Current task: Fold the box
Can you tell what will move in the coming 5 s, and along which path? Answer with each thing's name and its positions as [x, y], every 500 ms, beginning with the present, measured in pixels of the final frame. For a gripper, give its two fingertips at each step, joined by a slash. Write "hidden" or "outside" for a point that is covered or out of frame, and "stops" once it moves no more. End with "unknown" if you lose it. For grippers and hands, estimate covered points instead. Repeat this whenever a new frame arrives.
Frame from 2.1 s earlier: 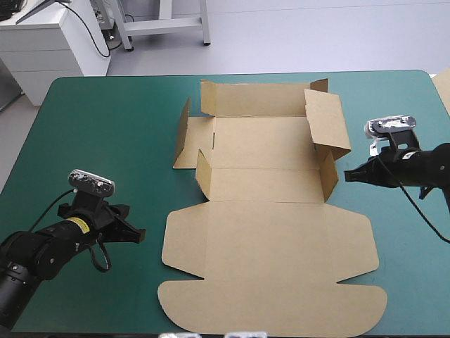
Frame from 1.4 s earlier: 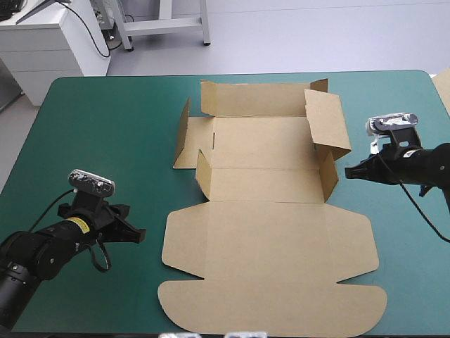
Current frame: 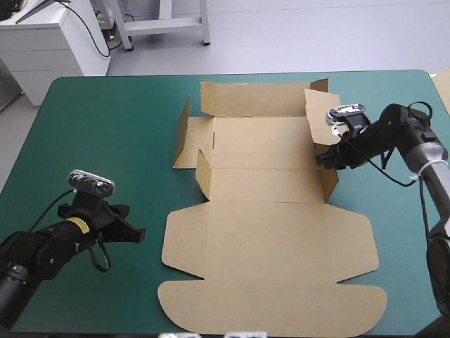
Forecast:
brown cardboard box: [267, 211] [269, 212] [271, 213] [273, 214] [262, 212] [244, 218] [222, 228] [215, 241] stops
right gripper: [326, 166]/[345, 167] [327, 170]/[342, 170] [328, 174]/[339, 173] [330, 177]/[336, 176] [295, 162]/[299, 159] [265, 158]/[267, 154] [238, 162]/[239, 157] [218, 168]/[220, 162] [229, 169]/[236, 148] [266, 157]/[279, 132] [334, 137]/[362, 125]

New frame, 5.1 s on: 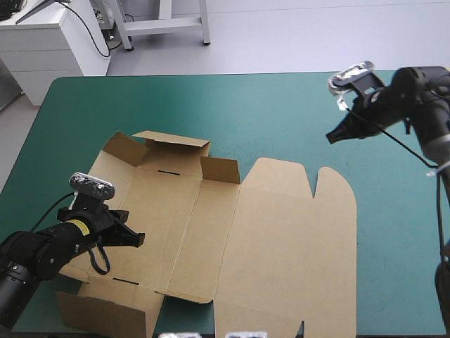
left gripper: [124, 212]/[127, 214] [115, 208]/[118, 210] [106, 204]/[109, 206] [91, 203]/[95, 205] [58, 209]/[62, 211] [39, 213]/[42, 215] [35, 215]/[46, 218] [36, 220]/[58, 223] [52, 224]/[76, 226] [66, 228]/[90, 228] [77, 232]/[91, 233]
right gripper: [346, 134]/[376, 124] [360, 154]/[391, 147] [374, 173]/[406, 171] [385, 188]/[417, 188] [384, 187]/[416, 187] [383, 185]/[415, 185] [382, 183]/[415, 183] [382, 182]/[415, 182] stops

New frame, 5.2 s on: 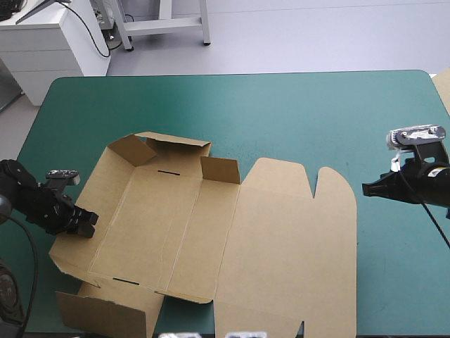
brown cardboard box: [216, 239] [217, 239] [221, 240] [238, 228] [257, 221] [260, 232] [268, 233] [275, 233] [281, 233] [286, 236] [291, 238]
left gripper: [81, 234]/[91, 234] [87, 233]/[92, 234] [88, 223]/[93, 225] [118, 175]/[122, 178] [166, 149]/[169, 153] [206, 144]/[206, 149] [220, 147]/[220, 152] [232, 150]/[232, 155] [241, 153]/[240, 158] [249, 158]/[249, 163] [257, 163]/[257, 168]
right gripper: [382, 179]/[415, 179] [382, 179]/[415, 179] [381, 179]/[413, 179] [380, 181]/[413, 181] [380, 181]/[413, 181] [380, 181]/[413, 181] [379, 180]/[411, 180] [378, 180]/[410, 180] [377, 175]/[409, 175] [376, 162]/[406, 160] [375, 148]/[403, 146]

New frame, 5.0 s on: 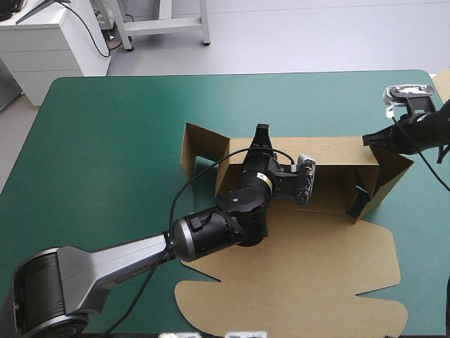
left gripper: [257, 163]/[257, 168] [256, 161]/[256, 166] [256, 160]/[256, 165] [259, 159]/[259, 164] [263, 158]/[263, 163] [265, 157]/[265, 162] [265, 157]/[265, 162] [265, 157]/[265, 162] [265, 157]/[265, 164] [261, 154]/[263, 169] [226, 140]/[240, 163]
right gripper: [375, 148]/[403, 146] [375, 153]/[403, 151] [369, 170]/[397, 168] [365, 186]/[394, 184] [366, 191]/[394, 187] [367, 192]/[394, 184] [363, 194]/[391, 185] [356, 191]/[384, 182] [351, 180]/[374, 174] [355, 175]/[368, 173] [354, 174]/[365, 173]

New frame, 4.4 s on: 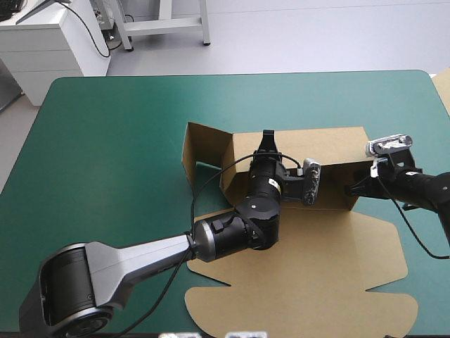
brown cardboard box: [291, 235] [293, 236] [294, 237] [284, 236] [258, 235] [252, 236] [256, 231] [256, 228] [254, 228] stops
left gripper: [266, 156]/[266, 170] [232, 142]/[243, 164] [197, 127]/[220, 158] [128, 117]/[161, 143] [39, 130]/[76, 137] [33, 151]/[64, 154] [42, 156]/[70, 158] [44, 156]/[72, 158] [44, 157]/[73, 158] [46, 158]/[75, 159] [48, 158]/[76, 160]
right gripper: [355, 175]/[368, 173] [354, 175]/[365, 173] [353, 174]/[363, 172] [341, 172]/[348, 170] [319, 175]/[325, 174] [311, 174]/[317, 174] [304, 162]/[311, 161] [303, 150]/[314, 148] [305, 144]/[322, 141] [301, 160]/[318, 156] [297, 167]/[306, 164]

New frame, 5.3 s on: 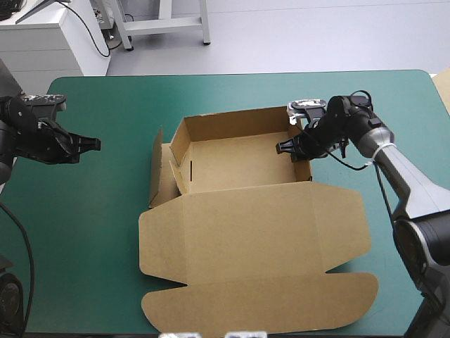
brown cardboard box: [250, 221] [278, 202] [285, 221] [274, 227] [273, 229] [277, 229] [277, 229] [277, 228] [279, 229] [279, 221] [274, 191]
left gripper: [49, 158]/[77, 160] [68, 153]/[95, 152] [69, 153]/[96, 151] [69, 153]/[96, 152] [70, 154]/[96, 154] [70, 154]/[96, 155] [70, 154]/[96, 155] [70, 154]/[96, 156] [70, 154]/[96, 156] [75, 150]/[101, 150] [94, 134]/[118, 133]
right gripper: [294, 161]/[300, 159] [332, 142]/[338, 141] [329, 155]/[335, 154] [319, 165]/[326, 164] [317, 162]/[329, 160] [320, 142]/[339, 138] [326, 143]/[344, 139] [317, 156]/[334, 152] [317, 157]/[328, 154] [324, 149]/[330, 147] [341, 122]/[348, 121]

